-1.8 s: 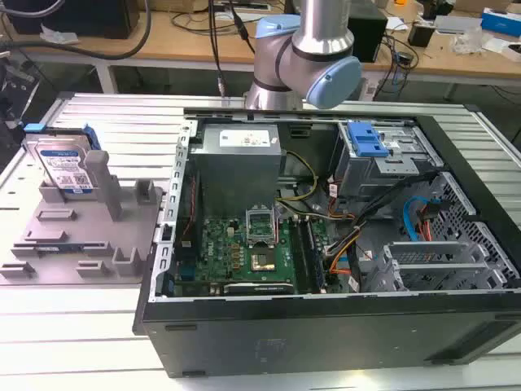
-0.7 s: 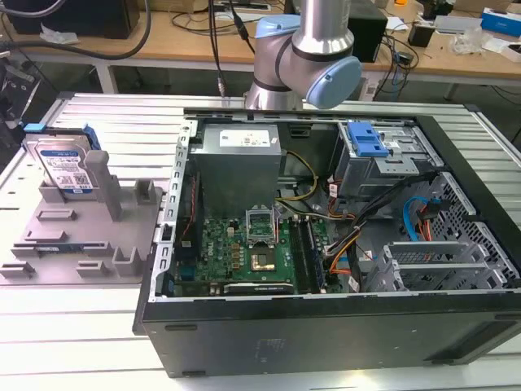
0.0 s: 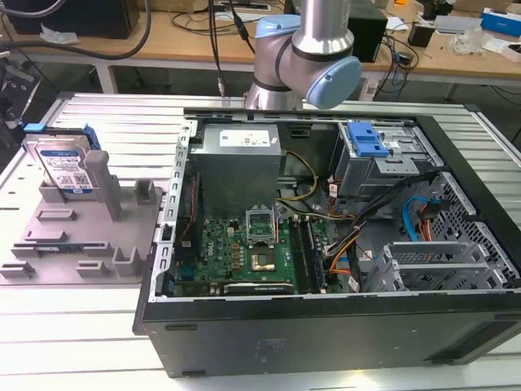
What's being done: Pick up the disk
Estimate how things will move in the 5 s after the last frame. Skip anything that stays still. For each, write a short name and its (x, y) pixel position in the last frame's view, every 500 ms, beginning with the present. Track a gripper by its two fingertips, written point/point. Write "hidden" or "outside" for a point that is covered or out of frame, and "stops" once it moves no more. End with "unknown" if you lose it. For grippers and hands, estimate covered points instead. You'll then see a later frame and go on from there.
black two-finger gripper: (0, 152)/(29, 148) (0, 152)/(29, 147) (0, 152)/(29, 146) (0, 152)/(29, 144) (0, 150)/(30, 141) (0, 150)/(31, 137) (0, 150)/(31, 136) (0, 150)/(31, 135) stops

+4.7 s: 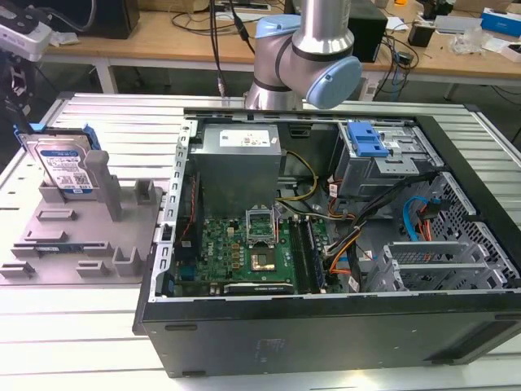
black two-finger gripper: (0, 152)/(29, 133) (0, 152)/(28, 133) (0, 152)/(27, 132) (0, 153)/(26, 132) (0, 153)/(25, 132) (0, 153)/(25, 132) (0, 153)/(25, 131) (8, 146)/(34, 125) (20, 135)/(38, 116) (17, 132)/(35, 114) (17, 131)/(34, 114)

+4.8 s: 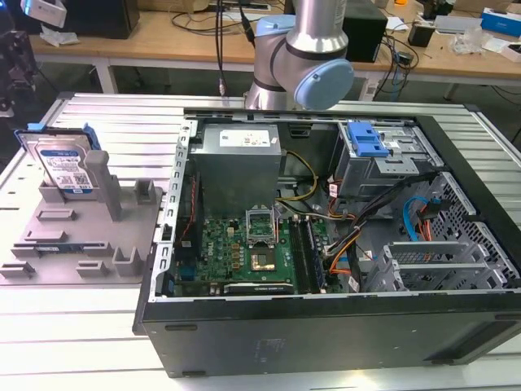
black two-finger gripper: (16, 130)/(33, 113) (18, 132)/(35, 115) (20, 134)/(36, 117) (22, 135)/(37, 119) (24, 137)/(38, 121) (26, 140)/(41, 124) (29, 142)/(43, 126) (31, 145)/(45, 129) (32, 148)/(46, 131) stops

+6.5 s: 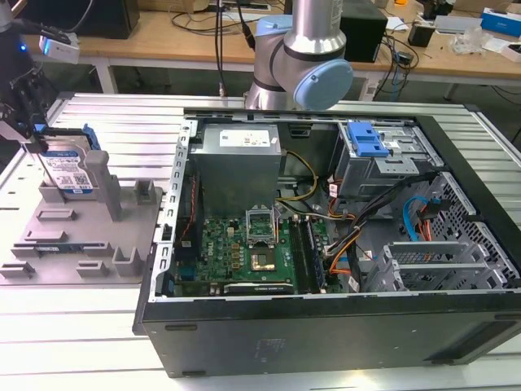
hard disk in blue caddy: (67, 164) (67, 164) (67, 164) (67, 164) (67, 163) (65, 158) (62, 152) (56, 139) (49, 125) (40, 107) (32, 90)
black two-finger gripper: (39, 152)/(46, 140) (40, 152)/(45, 142) (40, 152)/(45, 143) (40, 152)/(45, 143) (39, 151)/(44, 142) (36, 145)/(40, 136) (31, 137)/(36, 128) (23, 123)/(28, 114) (14, 106)/(20, 97) (8, 86)/(11, 77) (1, 65)/(2, 56)

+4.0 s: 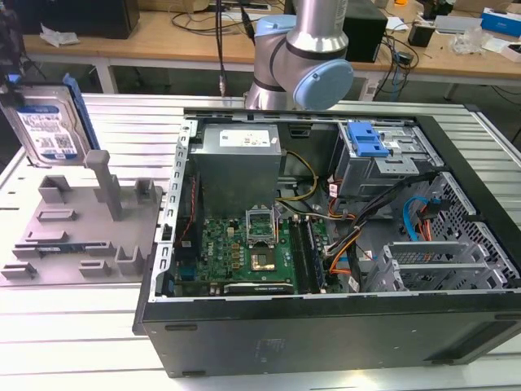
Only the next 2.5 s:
hard disk in blue caddy: (49, 125) (40, 107) (32, 90) (23, 71) (17, 58) (17, 58)
black two-finger gripper: (14, 106)/(20, 97) (8, 86)/(11, 77) (1, 65)/(2, 56) outside outside outside

